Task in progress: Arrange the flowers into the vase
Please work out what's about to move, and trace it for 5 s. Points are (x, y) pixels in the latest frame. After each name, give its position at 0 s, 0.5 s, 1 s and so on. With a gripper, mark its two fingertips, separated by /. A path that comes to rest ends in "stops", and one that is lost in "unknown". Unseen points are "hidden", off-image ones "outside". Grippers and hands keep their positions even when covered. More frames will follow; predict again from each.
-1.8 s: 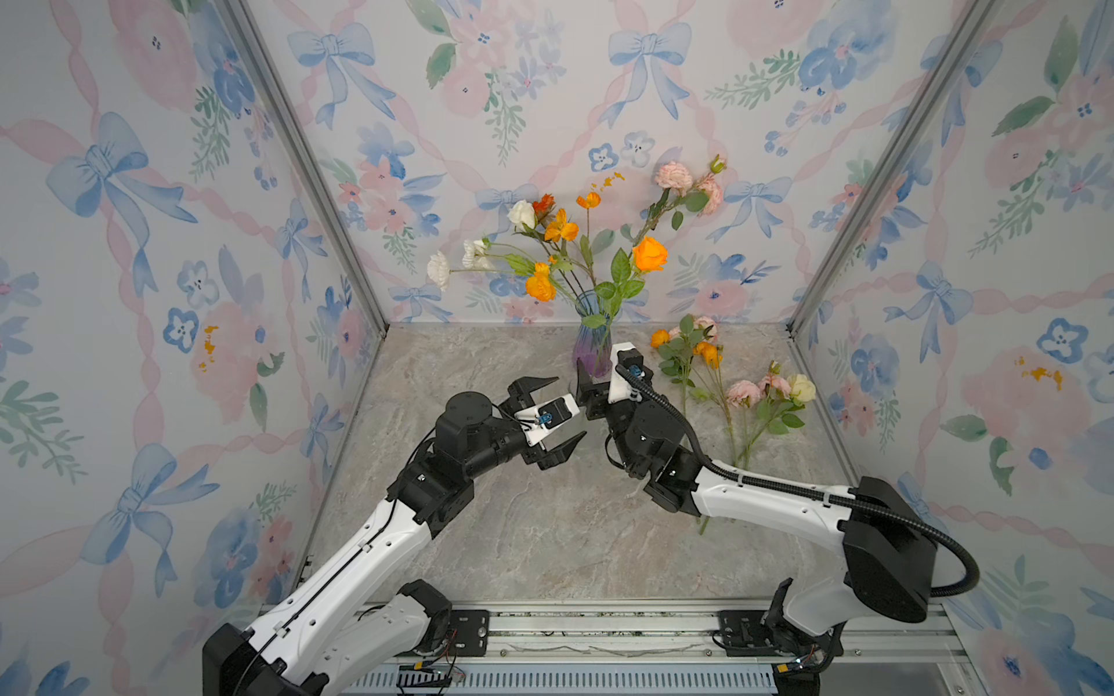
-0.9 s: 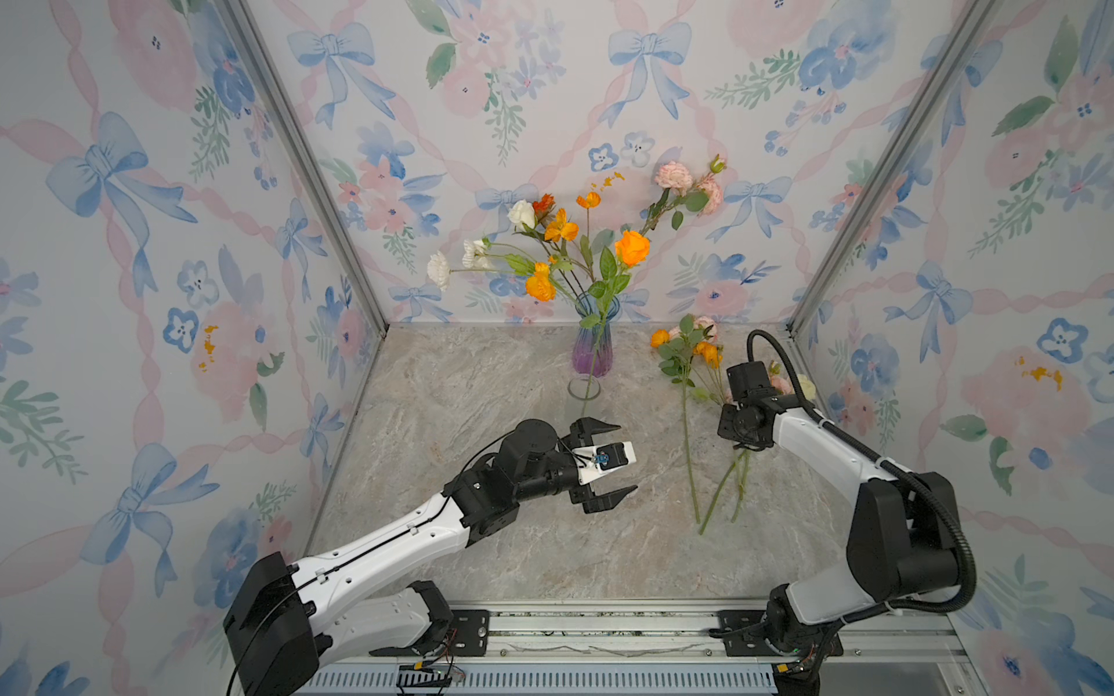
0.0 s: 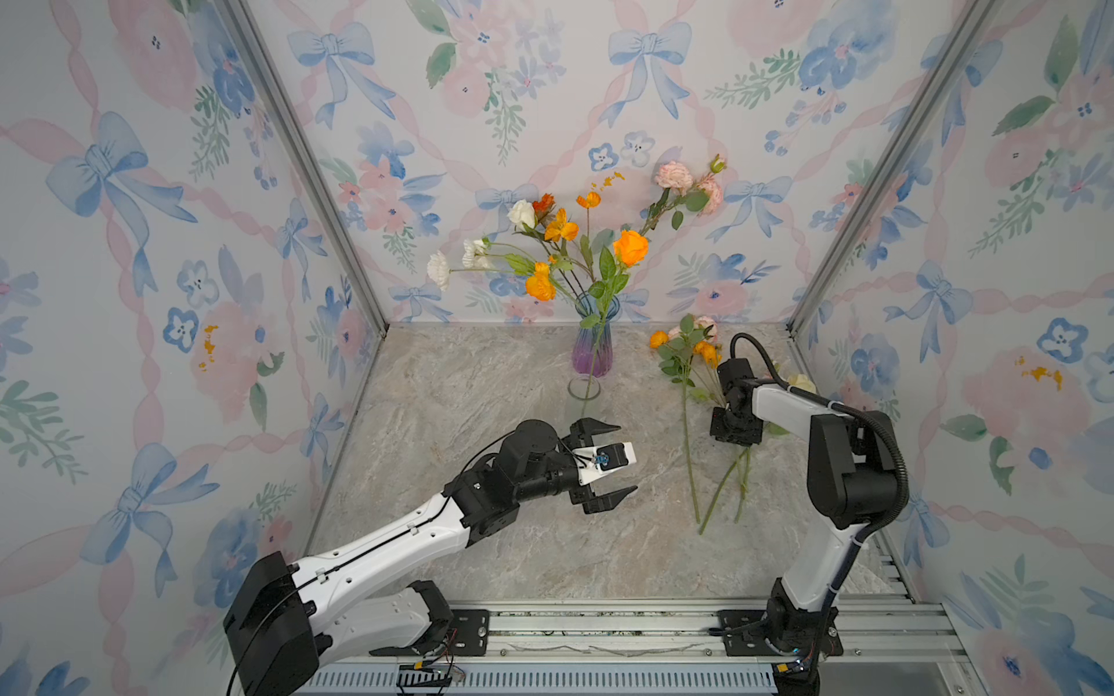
orange poppy stem: (705, 378) (705, 375) (701, 361) (732, 294) (676, 232) (561, 241) (543, 260) (532, 291) (527, 332) (520, 346) (520, 346)
robot's left gripper: (619, 430)/(634, 486) (619, 430)/(634, 486) (620, 430)/(635, 487) (583, 398)/(608, 453) (546, 400)/(580, 450) (537, 410)/(571, 456) (536, 408)/(571, 453) (538, 409)/(572, 454) (538, 409)/(572, 454) (539, 409)/(573, 456) (567, 424)/(591, 474)
robot's right gripper: (724, 438)/(738, 441) (719, 438)/(722, 438) (715, 429)/(717, 429) (726, 390)/(729, 391) (689, 336)/(692, 336) (593, 330)/(596, 328) (577, 340)/(580, 339) (571, 368)/(574, 367) (572, 381)/(579, 378) (574, 381)/(593, 372) (665, 372)/(702, 372)

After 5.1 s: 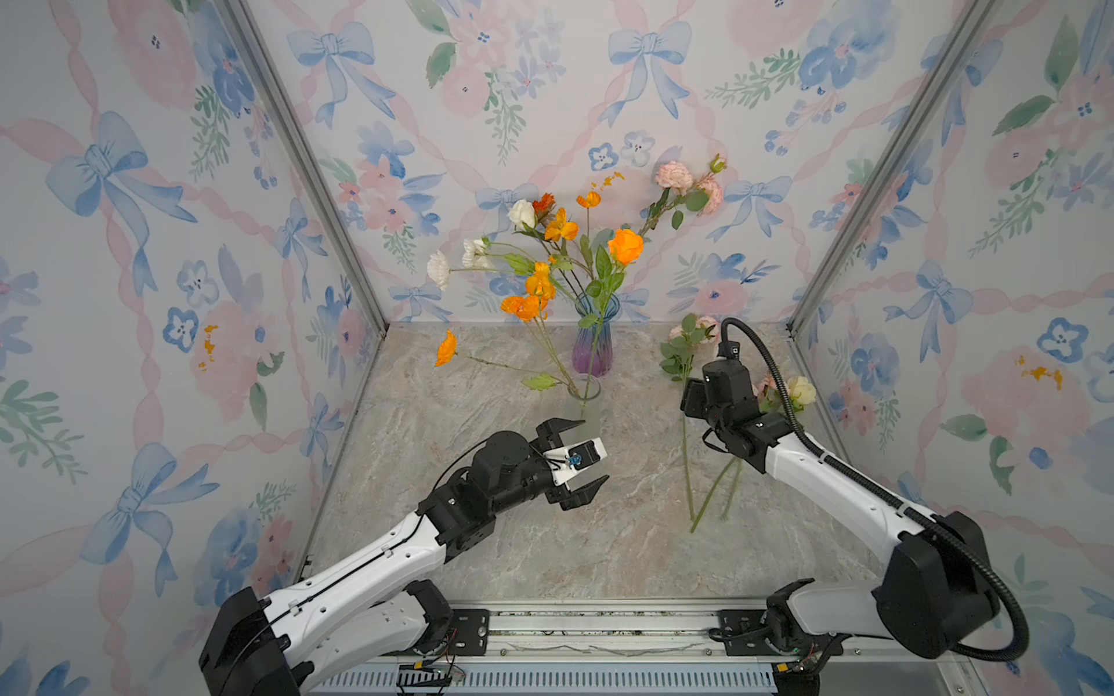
leafy pink rose spray: (688, 386) (688, 386) (688, 386) (688, 386) (688, 391) (694, 348) (744, 247) (765, 198) (756, 209) (716, 237) (675, 266)
robot's left gripper: (584, 424)/(606, 475) (611, 421)/(630, 475) (602, 416)/(622, 470) (601, 418)/(620, 472) (598, 415)/(619, 470) (566, 393)/(595, 445) (545, 380)/(582, 425) stops
robot's right gripper: (686, 385)/(718, 390) (682, 415)/(701, 418) (676, 409)/(688, 411) (679, 417)/(686, 418) (678, 424)/(680, 425) (678, 396)/(680, 397) (696, 330)/(697, 330) (668, 294)/(670, 294) (650, 299)/(652, 300) (635, 313)/(637, 314) (608, 347)/(610, 348)

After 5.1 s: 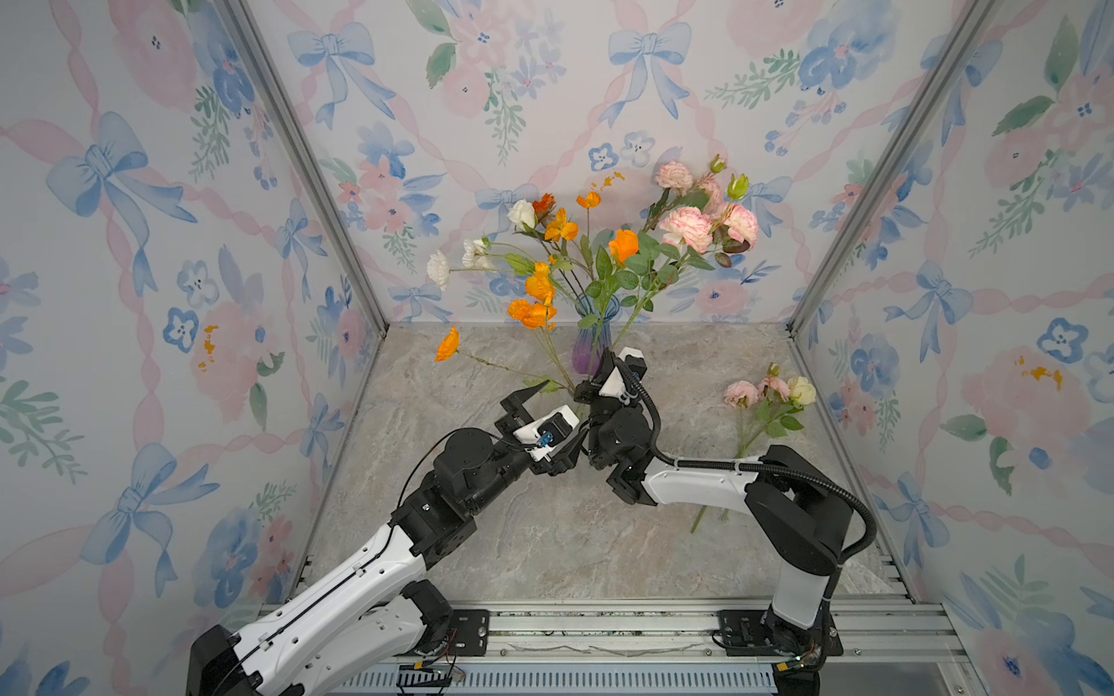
leafy pink rose spray: (667, 271) (658, 306) (677, 313) stops
pink peony stem: (750, 423) (750, 423) (750, 423) (750, 423) (750, 423) (750, 423) (750, 423) (750, 423) (748, 423) (748, 419) (762, 379)
robot's left gripper: (548, 383)/(584, 429) (549, 383)/(585, 429) (551, 384)/(586, 430) (551, 384)/(586, 430) (551, 392)/(586, 440) (585, 412)/(608, 465) (620, 451)/(632, 507) (619, 449)/(631, 505) stops
robot's right gripper: (606, 350)/(608, 351) (594, 359)/(604, 362) (579, 362)/(614, 368) (575, 365)/(621, 369) (587, 386)/(633, 381) (681, 433)/(718, 439) (739, 466)/(756, 476) (734, 467)/(746, 472) (734, 469)/(741, 471) (734, 462)/(737, 463) (744, 431)/(747, 432)

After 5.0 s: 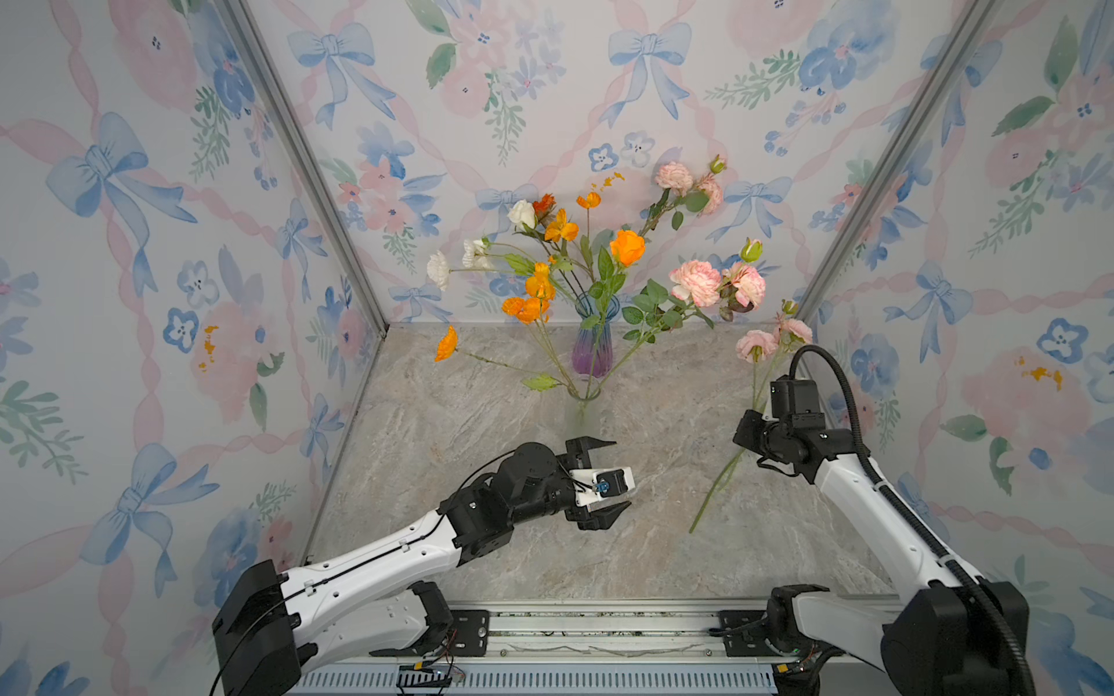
pink peony stem: (762, 379) (833, 306) (780, 242) (623, 244) (574, 263) (584, 263) (573, 282) (576, 308) (580, 338) stops
robot's left gripper: (614, 444)/(627, 500) (576, 406)/(600, 458) (566, 399)/(594, 451) (548, 406)/(581, 455) (547, 405)/(580, 454) (545, 404)/(579, 452) (545, 404)/(578, 452) (545, 404)/(578, 452) (545, 404)/(578, 452) (545, 404)/(579, 452) (602, 452)/(617, 507)
robot's right gripper: (744, 431)/(747, 432) (777, 384)/(779, 385) (708, 348)/(710, 347) (612, 334)/(614, 332) (574, 340)/(576, 338) (584, 335)/(586, 334) (582, 347)/(584, 347) (579, 356)/(586, 354) (570, 368)/(592, 363) (599, 374)/(630, 369) (731, 410)/(756, 420)

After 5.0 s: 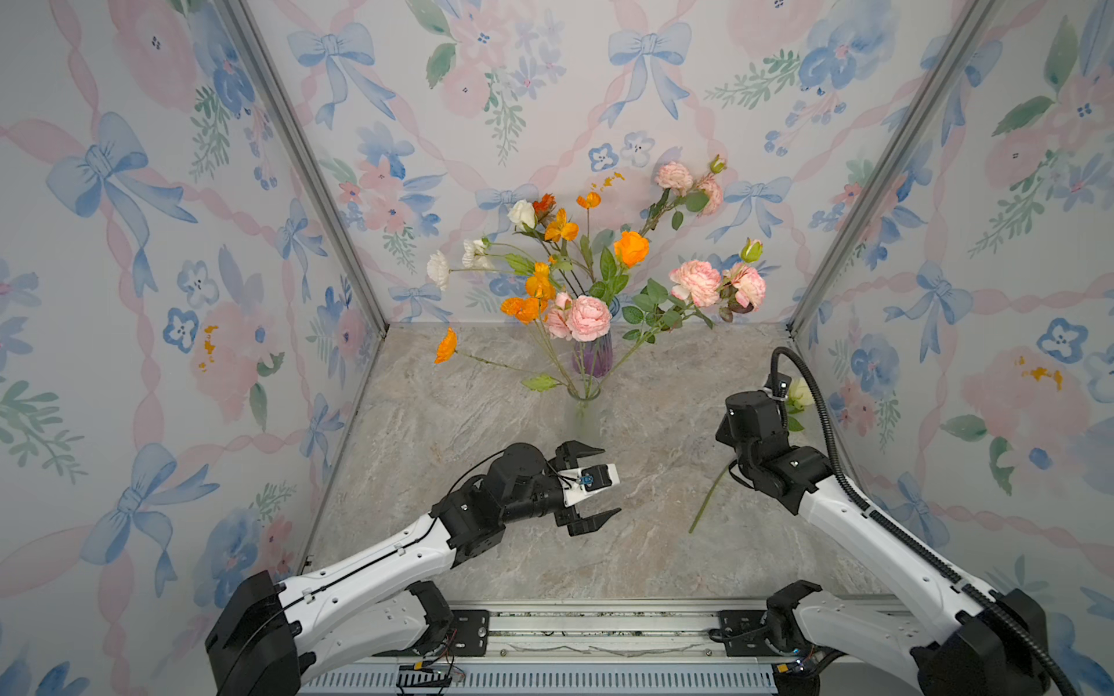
pale yellow rose: (766, 432) (766, 432) (766, 432) (766, 432) (763, 432) (791, 370) (780, 300) (736, 236) (669, 234) (638, 245) (632, 260)
robot's left gripper: (602, 452)/(617, 507) (608, 460)/(620, 516) (606, 458)/(619, 513) (605, 456)/(619, 512) (603, 454)/(618, 509) (570, 423)/(595, 474) (553, 409)/(583, 457) (532, 397)/(568, 441) stops
robot's right gripper: (731, 410)/(756, 420) (745, 454)/(760, 465) (741, 443)/(754, 453) (744, 445)/(751, 451) (741, 448)/(743, 450) (764, 398)/(766, 399) (762, 363)/(764, 364) (687, 326)/(689, 326) (611, 312)/(614, 311) (601, 308)/(606, 307) (588, 321)/(591, 321)

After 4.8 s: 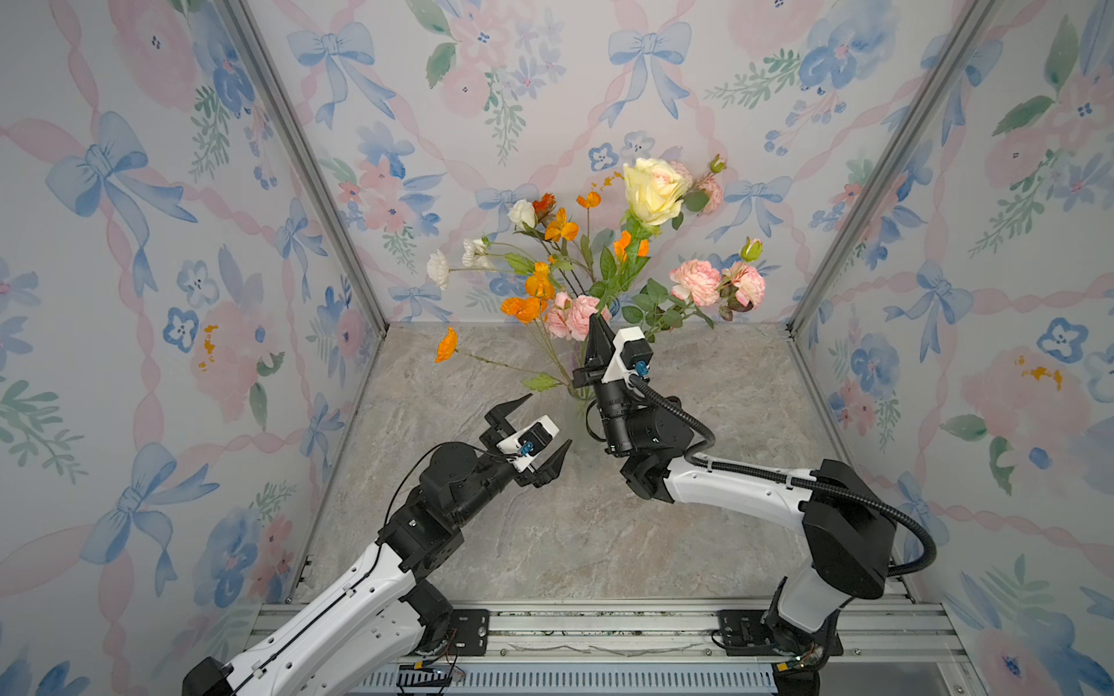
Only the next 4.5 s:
pale yellow rose: (634, 258) (630, 264) (620, 305) (621, 334) (639, 359) (646, 382) (649, 381) (654, 371) (658, 361) (659, 359)
robot's right gripper: (592, 316)/(596, 315) (596, 318)/(598, 318) (589, 336)/(592, 336) (581, 352)/(592, 350) (564, 382)/(615, 372) (575, 411)/(631, 397) (598, 416)/(643, 400) (580, 419)/(619, 399) (564, 412)/(601, 391) (563, 393)/(598, 375)

